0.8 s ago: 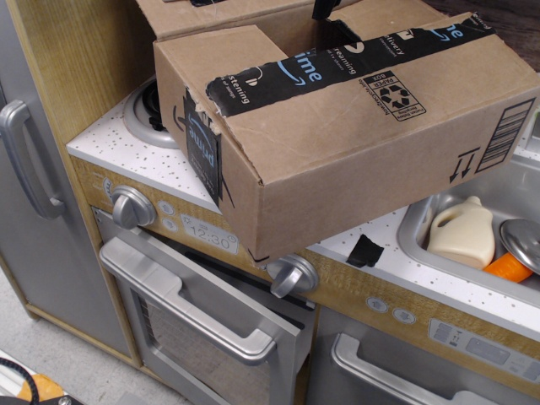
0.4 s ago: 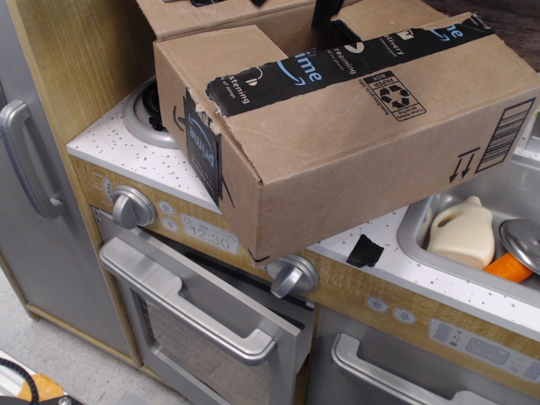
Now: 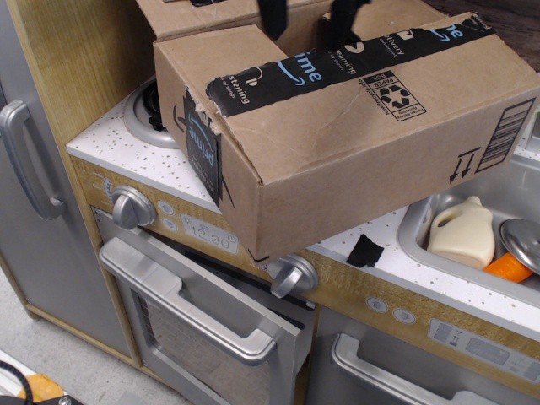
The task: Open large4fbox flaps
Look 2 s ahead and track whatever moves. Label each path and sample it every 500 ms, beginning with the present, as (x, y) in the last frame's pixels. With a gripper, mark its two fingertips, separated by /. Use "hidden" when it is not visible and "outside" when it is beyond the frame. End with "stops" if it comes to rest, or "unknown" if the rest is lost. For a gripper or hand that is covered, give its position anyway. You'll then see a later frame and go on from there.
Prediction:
cardboard box flap with black tape: (371, 89) (380, 82) (388, 74) (404, 92) (405, 131)
black robot gripper: (275, 38)/(337, 48) (298, 45)/(367, 49) (321, 52)/(398, 50) (399, 51)/(495, 34) (429, 118)/(532, 90)

